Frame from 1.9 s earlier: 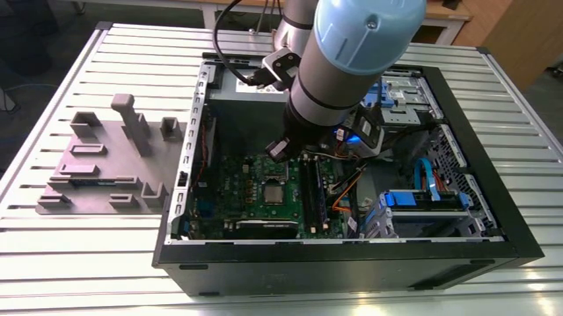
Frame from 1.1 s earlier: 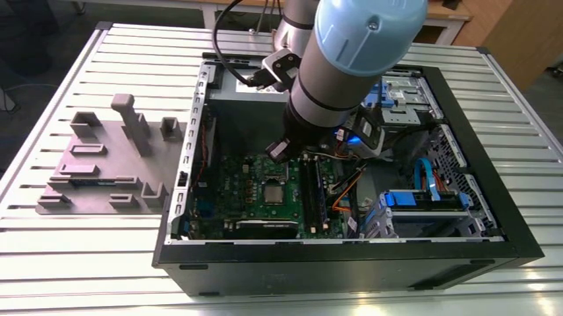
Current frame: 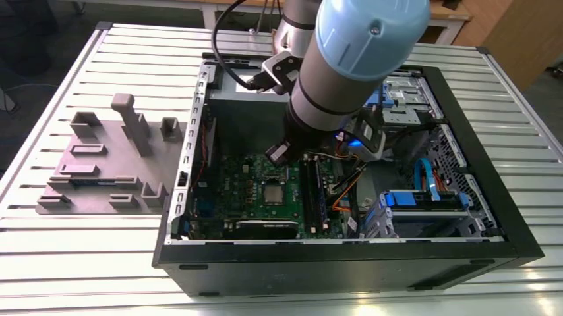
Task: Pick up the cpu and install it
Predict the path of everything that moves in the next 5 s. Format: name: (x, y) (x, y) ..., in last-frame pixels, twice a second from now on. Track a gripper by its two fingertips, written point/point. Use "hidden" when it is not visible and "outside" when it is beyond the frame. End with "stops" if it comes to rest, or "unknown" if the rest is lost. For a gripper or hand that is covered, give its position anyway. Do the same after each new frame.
metal CPU socket load plate: (274, 172) (274, 173) (274, 174) (274, 175) (274, 176) (274, 177) (274, 182) (274, 196) stops

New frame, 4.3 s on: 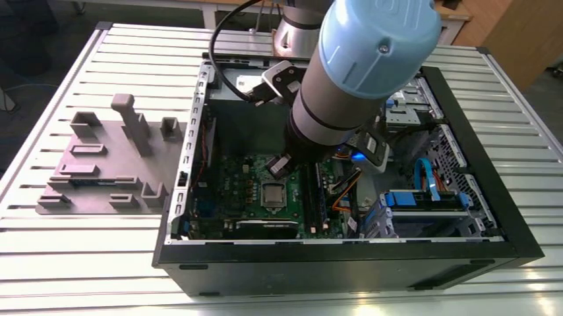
gripper: (297, 168)/(296, 169) (297, 168)/(296, 169) (295, 168)/(295, 169) (294, 172)/(293, 172) (288, 174)/(288, 174) (287, 175)/(287, 175) (287, 175)/(287, 175) (287, 175)/(287, 175) (288, 175)/(288, 175) (295, 175)/(295, 175) (298, 174)/(298, 174)

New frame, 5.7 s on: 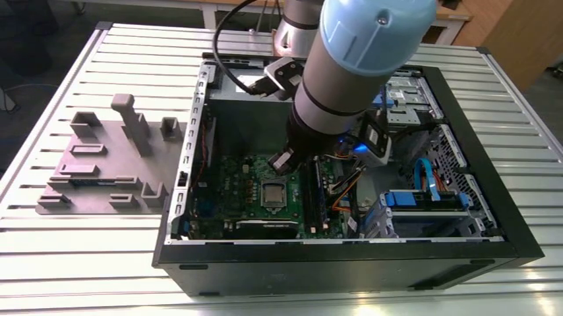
gripper: (299, 168)/(299, 168) (300, 161)/(300, 161) (302, 159)/(302, 159) stops

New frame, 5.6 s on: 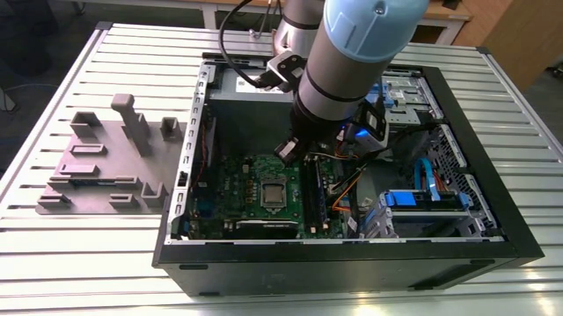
gripper: (301, 158)/(301, 158) (301, 161)/(301, 161) (302, 164)/(301, 164) (302, 165)/(301, 165) (302, 165)/(301, 165) (302, 165)/(301, 165) (301, 165)/(301, 165) (299, 166)/(299, 166) stops

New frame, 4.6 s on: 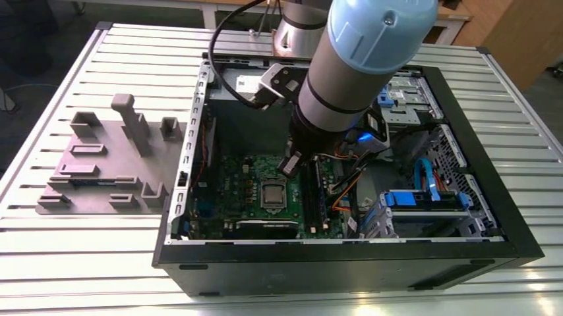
gripper: (298, 168)/(298, 168) (298, 170)/(298, 170) (297, 171)/(297, 172) (296, 173)/(296, 174) (296, 174)/(296, 174) (296, 174)/(296, 174) (296, 175)/(295, 175) (295, 176)/(295, 177) stops

